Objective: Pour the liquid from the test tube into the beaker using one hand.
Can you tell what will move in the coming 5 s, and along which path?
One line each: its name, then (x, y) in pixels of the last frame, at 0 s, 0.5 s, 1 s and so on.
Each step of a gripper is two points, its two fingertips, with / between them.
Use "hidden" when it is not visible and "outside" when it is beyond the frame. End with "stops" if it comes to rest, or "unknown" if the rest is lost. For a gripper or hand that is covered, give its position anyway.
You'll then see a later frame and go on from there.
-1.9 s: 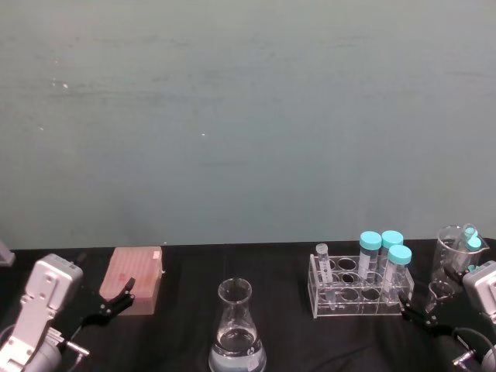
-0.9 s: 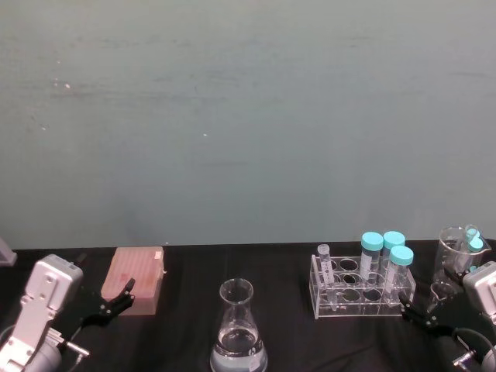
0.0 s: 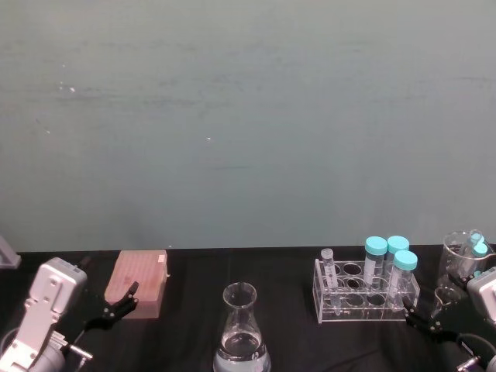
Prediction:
right gripper: (405, 300)/(449, 274) (405, 300)/(449, 274) (405, 300)/(449, 274) (405, 300)/(449, 274) (405, 300)/(449, 274) (386, 291)/(431, 263) (336, 269)/(380, 238) (324, 270)/(366, 241) (311, 270)/(352, 244) (303, 271)/(343, 247) (299, 271)/(338, 248)

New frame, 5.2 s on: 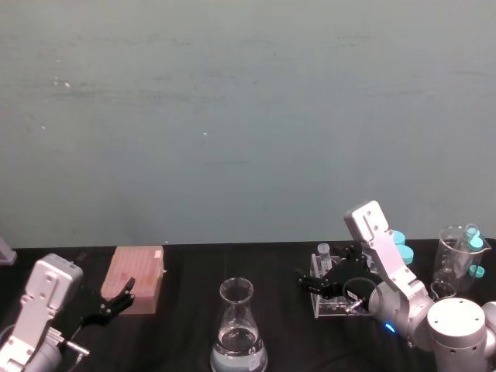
small clear test tube: (329, 277) (329, 277) (328, 278) (329, 278) (327, 274) (320, 261) (311, 246) (301, 237) (294, 244) (288, 250) (277, 253)
right gripper: (298, 271)/(336, 248) (305, 266)/(332, 250) (312, 262)/(326, 255) (314, 261)/(327, 255) (311, 261)/(325, 253) (300, 247)/(314, 237) (288, 229)/(301, 218) (273, 226)/(284, 212) (264, 241)/(271, 226) (260, 252)/(264, 238) (250, 257)/(254, 243)

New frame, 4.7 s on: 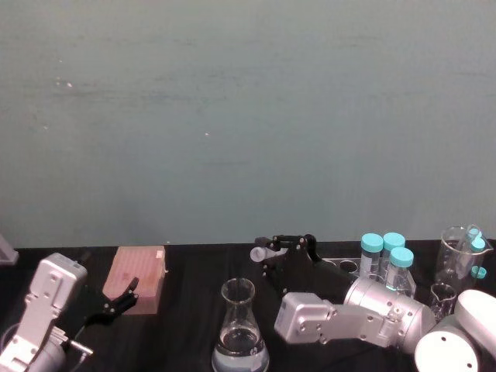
small clear test tube: (282, 251) (274, 253) (270, 245) (270, 250) (270, 255) (268, 255) (266, 253) (265, 251) (261, 250) (270, 250) (298, 249)
right gripper: (254, 254)/(257, 240) (248, 260)/(251, 246) (249, 256)/(250, 243) (251, 261)/(250, 248) (253, 266)/(251, 253) (252, 266)/(250, 253) (250, 265)/(248, 252) (248, 264)/(246, 251) (245, 264)/(243, 252) (254, 259)/(254, 248) (282, 245)/(289, 237)

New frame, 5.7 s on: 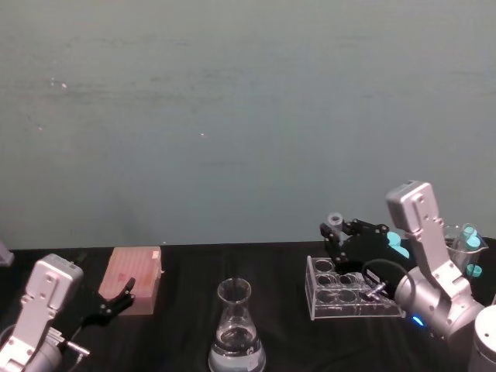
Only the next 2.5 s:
small clear test tube: (337, 247) (339, 250) (333, 253) (330, 257) (332, 261) (335, 265)
right gripper: (322, 226)/(339, 222) (324, 229)/(341, 226) (318, 232)/(335, 229) (315, 236)/(332, 232) (317, 241)/(334, 237) (319, 246)/(336, 242)

